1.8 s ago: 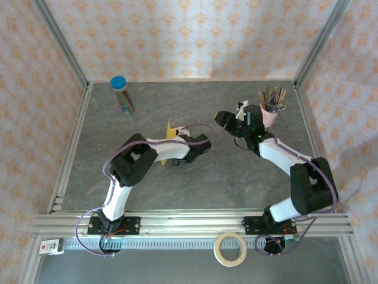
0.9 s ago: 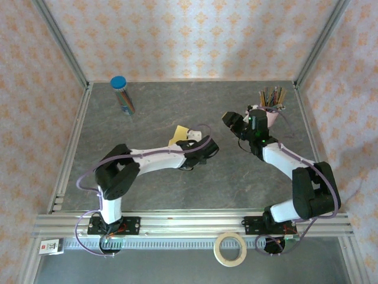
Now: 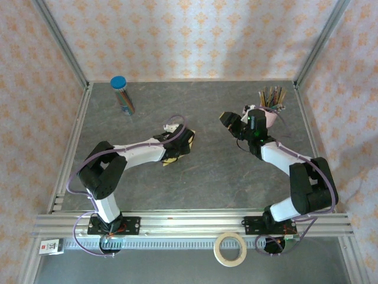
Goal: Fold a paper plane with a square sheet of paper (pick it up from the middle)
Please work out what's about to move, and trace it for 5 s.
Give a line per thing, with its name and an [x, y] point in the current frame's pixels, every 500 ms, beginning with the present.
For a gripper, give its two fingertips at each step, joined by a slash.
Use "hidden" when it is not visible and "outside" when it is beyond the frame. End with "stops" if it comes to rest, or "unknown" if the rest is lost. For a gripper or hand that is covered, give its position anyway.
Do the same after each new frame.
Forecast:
yellow folded paper: [178, 146] [177, 146] [176, 144] [176, 144] [177, 144] [177, 144] [181, 140] [193, 137] [194, 139] stops
robot's left gripper: [175, 148]/[184, 146] [169, 150]/[178, 147] [170, 149]/[176, 145] [170, 149]/[176, 145] [170, 149]/[176, 145] [170, 149]/[176, 145] [169, 146]/[177, 141] [169, 148]/[185, 144] [182, 150]/[198, 156] [188, 152]/[197, 158] [190, 152]/[196, 156]
robot's right gripper: [221, 117]/[226, 122] [217, 122]/[222, 127] [197, 138]/[203, 142] [186, 149]/[191, 152] [183, 150]/[186, 153] [181, 150]/[183, 152] [184, 149]/[184, 149] [197, 143]/[197, 143] [199, 146]/[199, 146] stops

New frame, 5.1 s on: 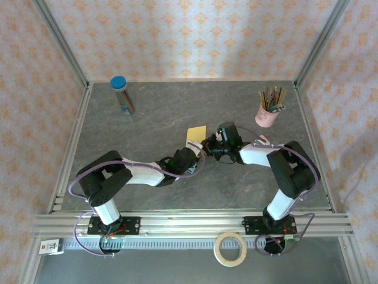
robot's left gripper: [190, 152]/[196, 156] [189, 153]/[194, 157] [190, 154]/[192, 155] [189, 157]/[191, 158] [194, 161]/[195, 161] [193, 158]/[193, 159] [192, 154]/[192, 154] [194, 156]/[194, 156] [193, 156]/[193, 156] [193, 156]/[195, 155] [190, 155]/[194, 154]
robot's right gripper: [199, 147]/[199, 148] [199, 147]/[199, 148] [198, 146]/[200, 149] [206, 140]/[211, 147] [210, 141]/[215, 147] [211, 138]/[218, 145] [205, 139]/[215, 144] [199, 143]/[211, 146] stops

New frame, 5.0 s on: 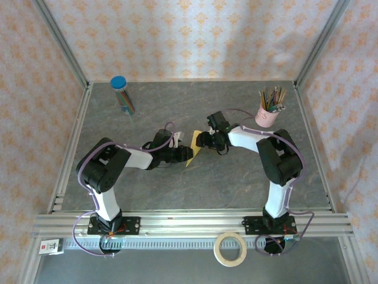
robot's right gripper: [199, 146]/[211, 147] [199, 146]/[211, 147] [199, 146]/[211, 147] [199, 146]/[211, 147] [198, 144]/[210, 146] [196, 140]/[207, 141] stops

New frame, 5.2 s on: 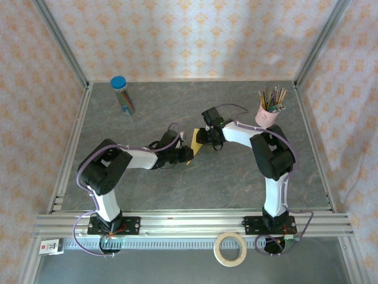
robot's right gripper: [199, 141]/[206, 142] [200, 141]/[207, 141] [202, 138]/[209, 139] [191, 140]/[194, 141] stops

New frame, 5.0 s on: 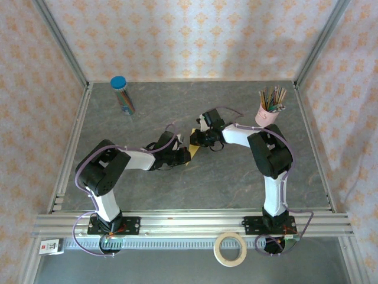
robot's left gripper: [190, 158]/[191, 158] [190, 158]/[191, 158] [190, 158]/[191, 157] [187, 155]/[192, 154] [187, 156]/[190, 155] [188, 156]/[189, 155] [188, 156]/[189, 156] [188, 156]/[189, 156] [187, 156]/[188, 155] [190, 149]/[191, 149] [193, 152]/[193, 152]

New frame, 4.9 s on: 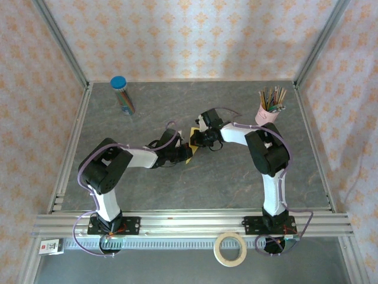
robot's left gripper: [192, 153]/[192, 153] [193, 152]/[193, 152] [193, 154]/[193, 154] [191, 161]/[191, 161] [190, 158]/[190, 158] [189, 154]/[189, 154] [188, 155]/[188, 155] [188, 156]/[188, 156] [191, 151]/[191, 151] [191, 145]/[191, 145] [190, 144]/[190, 144]
robot's right gripper: [191, 144]/[191, 144] [191, 144]/[191, 144] [191, 144]/[191, 144] [191, 144]/[191, 144] [190, 144]/[190, 144] [190, 144]/[190, 144] [191, 134]/[192, 135] stops

